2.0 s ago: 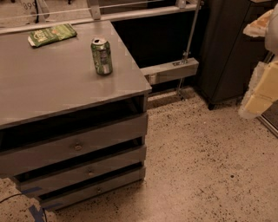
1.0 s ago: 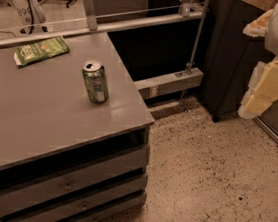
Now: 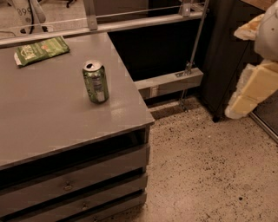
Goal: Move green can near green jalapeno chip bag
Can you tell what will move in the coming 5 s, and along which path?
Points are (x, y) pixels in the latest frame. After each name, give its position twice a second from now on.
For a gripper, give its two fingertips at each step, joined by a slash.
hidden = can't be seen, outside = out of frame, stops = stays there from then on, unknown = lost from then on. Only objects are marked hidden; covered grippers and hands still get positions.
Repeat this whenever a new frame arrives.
green can: (96, 82) (96, 82) (96, 82) (96, 82) (96, 82) (96, 82) (96, 82) (95, 82) (94, 81) (93, 72) (91, 64)
robot gripper: (230, 114)/(236, 34) (193, 107)/(206, 37) (158, 108)/(175, 44) (124, 112)/(143, 54) (113, 113)/(132, 57) (107, 109)/(128, 56) (100, 101)/(120, 53) (93, 96)/(112, 54) (86, 91)/(104, 55) (84, 80)/(95, 59) (83, 72)/(93, 52)

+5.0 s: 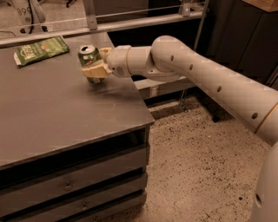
green can: (91, 64) (95, 46) (92, 46) (87, 42) (78, 30) (70, 25) (62, 31) (60, 37) (63, 42) (65, 44) (66, 43)
robot gripper: (83, 72)/(93, 52) (87, 54)/(96, 34) (84, 54)/(94, 34) (79, 50)/(88, 31) (70, 38)/(80, 20) (61, 31)/(71, 15) (52, 35)/(63, 21) (51, 41)/(62, 27) (54, 46)/(64, 32) (56, 48)/(66, 34) (57, 47)/(66, 33)

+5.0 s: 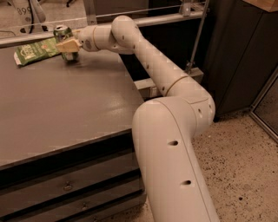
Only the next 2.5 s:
robot gripper: (57, 47)/(66, 33) (57, 46)/(67, 33) (57, 46)/(66, 33) (58, 46)/(69, 32) (56, 50)/(73, 30) (61, 52)/(84, 28)

